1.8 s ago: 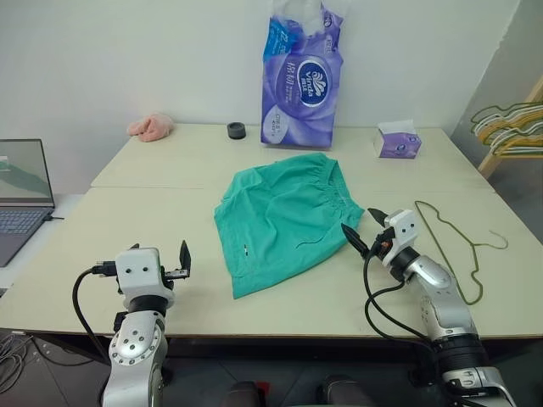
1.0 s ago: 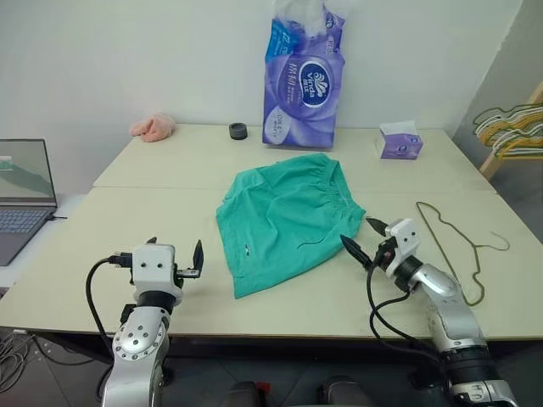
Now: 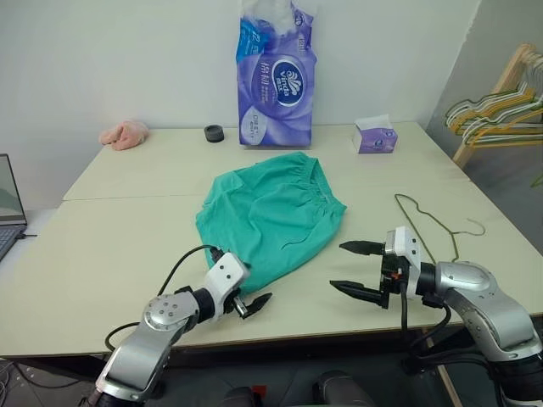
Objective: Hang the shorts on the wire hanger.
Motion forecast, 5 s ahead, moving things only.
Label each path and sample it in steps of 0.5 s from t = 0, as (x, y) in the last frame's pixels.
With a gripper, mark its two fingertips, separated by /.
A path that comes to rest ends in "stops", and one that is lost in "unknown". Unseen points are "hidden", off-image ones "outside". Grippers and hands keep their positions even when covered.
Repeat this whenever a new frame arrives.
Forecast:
green shorts: (267, 220) (266, 220) (263, 210) (258, 206) (253, 202) (261, 252) (266, 266) (268, 276) (269, 281) (266, 283) (261, 284)
green wire hanger: (438, 238) (436, 238) (436, 237) (436, 237) (434, 235) (432, 231) (429, 233) (427, 233) (429, 233) (425, 232) (418, 229)
left gripper: (241, 265)/(271, 293) (248, 282)/(256, 287) (218, 259)/(221, 261) (208, 250)/(212, 253) (200, 241)/(204, 243) (212, 331)/(217, 337) (215, 356)/(219, 362) (222, 365)/(224, 388) (242, 292)/(255, 327) (266, 238)/(283, 275) (276, 238)/(289, 278)
right gripper: (339, 246)/(329, 282) (334, 248)/(331, 291) (337, 213)/(333, 248) (318, 209)/(318, 229) (306, 201)/(308, 205) (334, 264)/(337, 268) (349, 289)/(351, 293) (350, 299)/(359, 320) (361, 229)/(357, 260) (409, 207)/(389, 226) (429, 227)/(416, 234)

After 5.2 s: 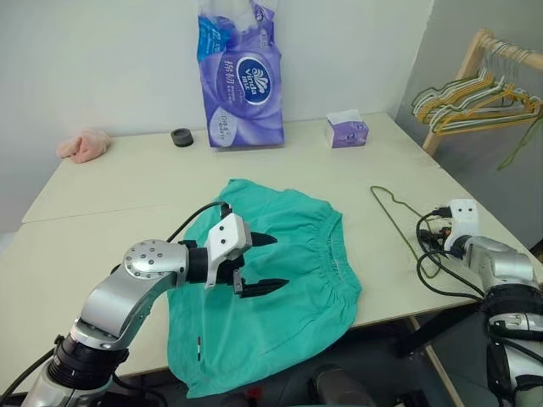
green wire hanger: (415, 228) (389, 208) (356, 181) (294, 205) (276, 216) (277, 224) (282, 232) (288, 239) (289, 246) (292, 250) (299, 237)
left gripper: (277, 241)/(289, 282) (251, 218)/(268, 251) (219, 187)/(243, 212) (229, 218)/(249, 236) (242, 244)/(256, 270) (243, 254)/(253, 273) (243, 262)/(249, 274) (243, 270)/(245, 276) (241, 272)/(244, 278) (242, 270)/(244, 278) (226, 226)/(238, 245)
right gripper: (426, 229)/(419, 233) (400, 203)/(398, 206) (376, 169)/(374, 171) (311, 183)/(311, 187) (291, 191)/(291, 194) (300, 202)/(302, 217) (314, 216)/(318, 245) (328, 229)/(334, 273) (319, 247)/(324, 273) (321, 259)/(321, 264) (333, 256)/(333, 261)

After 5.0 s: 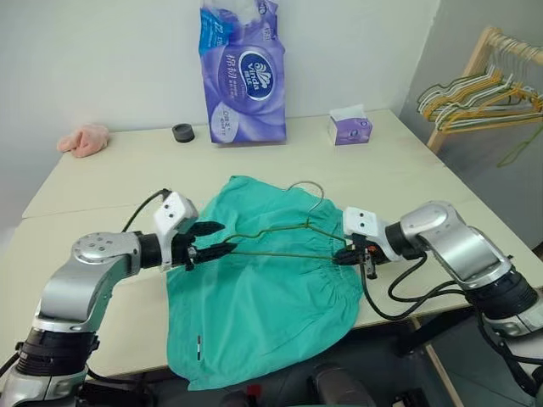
green wire hanger: (299, 237) (381, 237) (384, 242) (388, 248) (385, 249) (388, 253) (395, 265) (390, 273) (369, 259) (356, 240) (334, 231)
left gripper: (226, 226)/(238, 245) (210, 231)/(230, 255) (215, 237)/(234, 265) (221, 244)/(238, 274) (224, 253)/(240, 287) (226, 266)/(240, 303) (229, 261)/(242, 298) (231, 262)/(244, 299) (232, 261)/(247, 298) (235, 258)/(249, 295) (237, 253)/(252, 288)
right gripper: (333, 256)/(333, 261) (396, 273)/(395, 276) (395, 280)/(395, 283) (394, 287)/(394, 290) (388, 288)/(388, 291) (388, 290)/(388, 293) (397, 306)/(397, 309) (392, 315)/(392, 318) (366, 295)/(366, 298) (351, 273)/(351, 276) (336, 270)/(336, 272)

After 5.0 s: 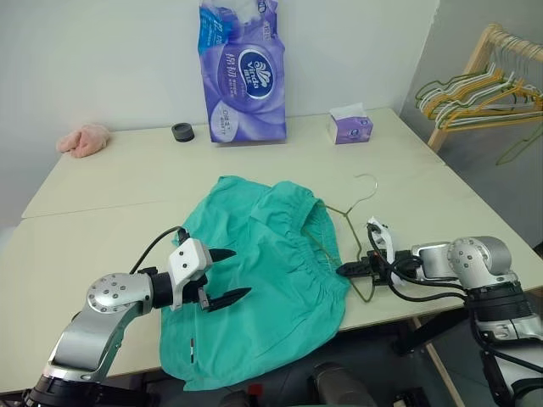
green shorts: (254, 280) (256, 274) (244, 278) (239, 285) (239, 286) (239, 287) (238, 287) (237, 287) (235, 287) (243, 285) (264, 280)
green wire hanger: (334, 231) (339, 204) (305, 206) (291, 222) (289, 223) (287, 222) (285, 222) (281, 219) (280, 217) (277, 212) (275, 211)
left gripper: (237, 253)/(252, 288) (221, 205)/(243, 234) (229, 161)/(243, 199) (247, 206)/(249, 250) (246, 216)/(247, 249) (245, 228)/(246, 247) (243, 240)/(245, 244) (240, 238)/(241, 242) (238, 237)/(240, 241) (235, 236)/(237, 238) (230, 239)/(232, 241)
right gripper: (336, 270)/(336, 272) (344, 242)/(344, 245) (329, 237)/(329, 240) (325, 241)/(325, 244) (335, 235)/(336, 248) (351, 226)/(352, 252) (366, 218)/(367, 256) (351, 241)/(348, 265) (323, 266)/(321, 276) (322, 267)/(321, 269) (337, 251)/(338, 254)

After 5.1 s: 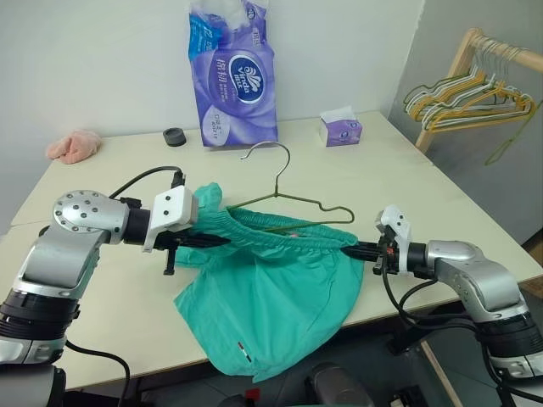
green shorts: (268, 279) (269, 281) (269, 282) (273, 280) (277, 277) (283, 277) (287, 280) (288, 281) (286, 282) (286, 279) (290, 274)
green wire hanger: (275, 211) (275, 221) (274, 229) (275, 232) (276, 236) (279, 238) (281, 242) (284, 244) (286, 243) (288, 238) (294, 230)
left gripper: (229, 239)/(231, 242) (227, 248)/(228, 251) (224, 253)/(226, 256) (226, 255)/(228, 258) (229, 257)/(231, 260) (233, 259)/(235, 262) (237, 264)/(239, 268) (240, 267)/(242, 270) (241, 265)/(243, 269) (236, 252)/(241, 264) (221, 223)/(236, 257)
right gripper: (340, 248)/(341, 251) (341, 250)/(342, 254) (342, 253)/(343, 256) (334, 244)/(334, 248) (326, 236)/(326, 240) (326, 231)/(324, 242) (338, 225)/(334, 255) (332, 231)/(329, 266) (322, 244)/(319, 265) (320, 253)/(318, 257) (325, 249)/(323, 254)

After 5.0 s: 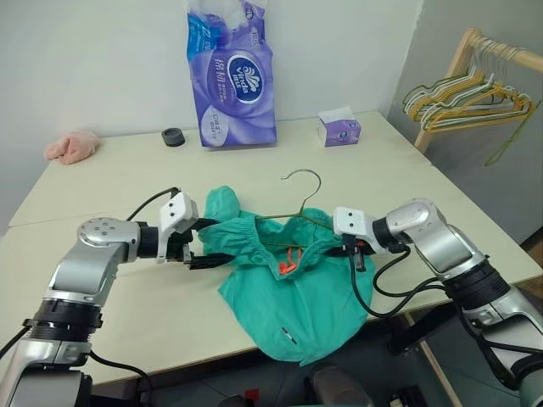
green shorts: (290, 274) (293, 274) (297, 276) (305, 279) (305, 280) (307, 274) (322, 269) (367, 265) (448, 244) (503, 203) (512, 203)
green wire hanger: (294, 230) (298, 231) (304, 232) (312, 235) (313, 233) (322, 222) (352, 214) (419, 214) (501, 208) hidden hidden
left gripper: (221, 223)/(236, 257) (223, 230)/(229, 249) (222, 234)/(225, 243) (221, 229)/(223, 239) (231, 223)/(232, 245) (202, 202)/(214, 225) (218, 199)/(232, 223) (307, 219)/(311, 251) (359, 212)/(363, 245) (390, 191)/(399, 227) (400, 192)/(408, 229)
right gripper: (325, 249)/(323, 254) (330, 251)/(328, 255) (336, 256)/(334, 260) (345, 263)/(344, 267) (344, 263)/(342, 267) (347, 257)/(345, 260) (366, 257)/(366, 261) (416, 268)/(416, 271) (484, 266)/(483, 270) outside outside

